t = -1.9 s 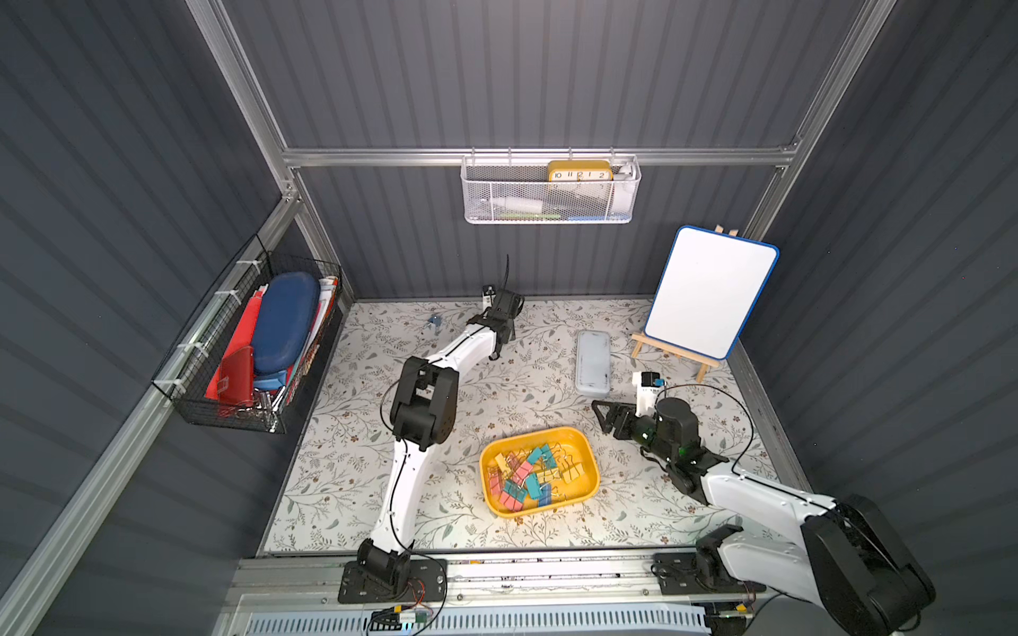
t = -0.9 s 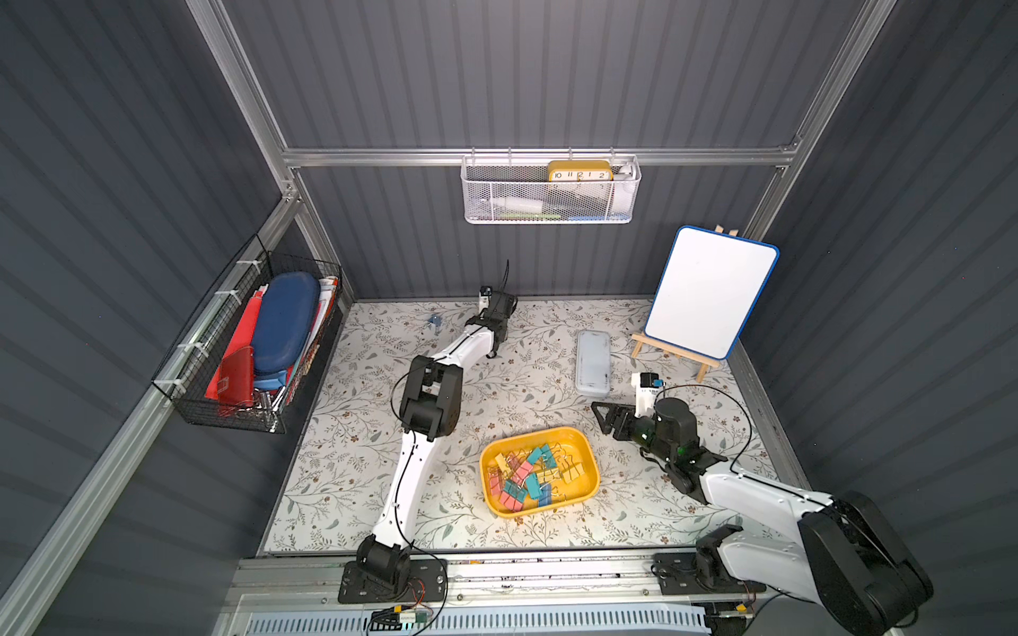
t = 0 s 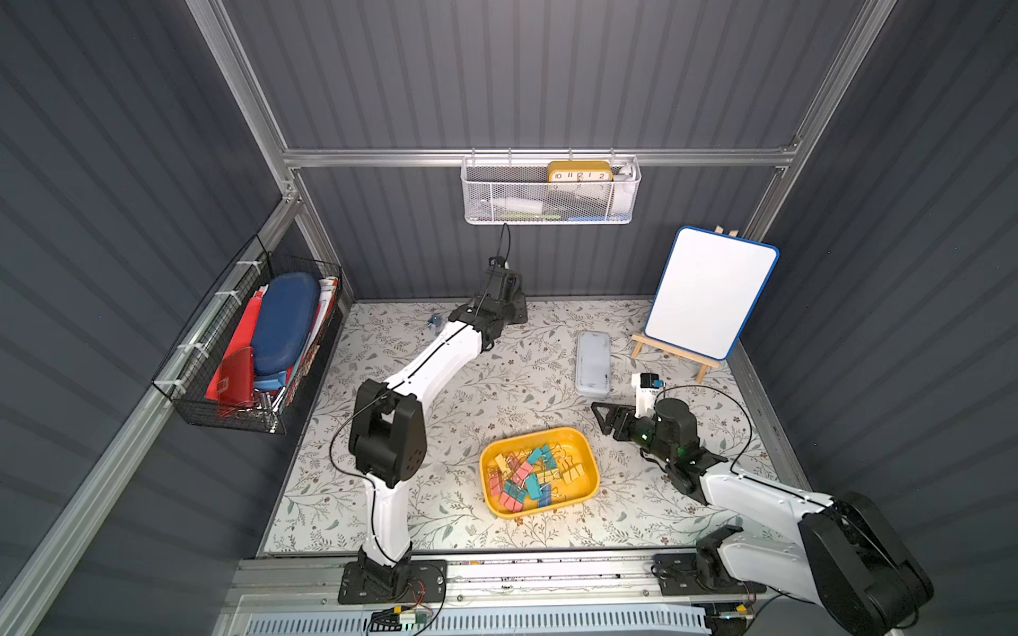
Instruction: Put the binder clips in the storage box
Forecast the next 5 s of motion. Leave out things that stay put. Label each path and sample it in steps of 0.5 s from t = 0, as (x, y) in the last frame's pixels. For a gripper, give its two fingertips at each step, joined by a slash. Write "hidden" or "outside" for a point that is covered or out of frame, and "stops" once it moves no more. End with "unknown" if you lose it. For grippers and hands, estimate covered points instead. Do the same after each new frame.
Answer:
teal binder clip: hidden (590, 402) (578, 456) (572, 477) stops
robot's left gripper: (514, 301)/(514, 301) (586, 388)/(586, 388) (569, 456)/(574, 458) (456, 333)/(489, 322) (414, 346)/(445, 330) (414, 347)/(444, 332) (417, 348)/(448, 334) (417, 347)/(448, 333) (418, 345)/(449, 331) (455, 300)/(486, 294) (465, 311)/(482, 313)
robot's right gripper: (593, 405)/(613, 405) (595, 404)/(616, 405) (594, 392)/(613, 395) (543, 342)/(557, 347) (483, 337)/(495, 345) (474, 320)/(485, 330) (474, 321)/(481, 326) (476, 324)/(477, 324) (486, 331)/(488, 332) (553, 328)/(560, 334) (572, 368)/(582, 374)

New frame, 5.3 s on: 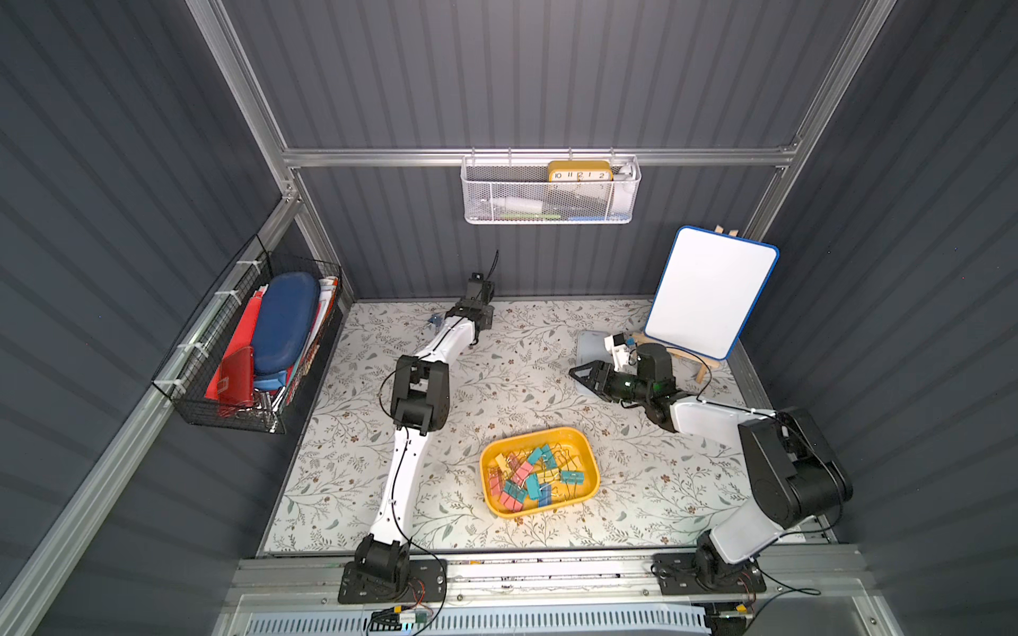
yellow binder clip: hidden (477, 331) (552, 340) (585, 435) (574, 458) stops
robot's left gripper: (471, 311)/(477, 312) (477, 311)/(478, 311) (539, 317)/(540, 317) (582, 419)/(582, 419) (557, 449)/(561, 449) (503, 357)/(522, 352) (414, 310)/(435, 299) (413, 306)/(442, 301) (430, 316)/(438, 315) (440, 317)/(445, 316) (533, 302)/(540, 302)
robot's right gripper: (570, 373)/(580, 379) (577, 374)/(586, 379) (585, 384)/(598, 389) (606, 377)/(628, 388) stops

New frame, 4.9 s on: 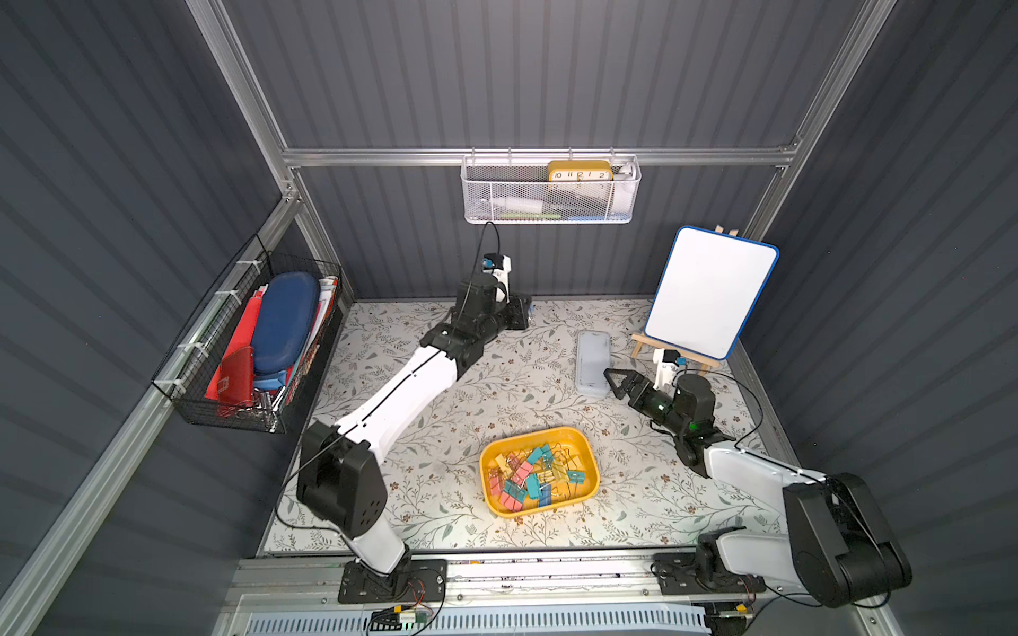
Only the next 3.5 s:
blue binder clip: hidden (603, 405) hidden hidden (585, 461) stops
robot's left gripper: (521, 297)/(528, 297) (595, 387)/(603, 388) (583, 447)/(590, 447) (565, 442)/(586, 440) (466, 359)/(502, 340) (371, 366)/(404, 342) (350, 353)/(388, 337) (368, 350)/(406, 347)
robot's right gripper: (606, 373)/(624, 382) (606, 373)/(623, 383) (605, 373)/(623, 382) (605, 372)/(622, 382) (628, 361)/(653, 367) (660, 387)/(701, 395) (664, 383)/(702, 391) (663, 379)/(700, 387)

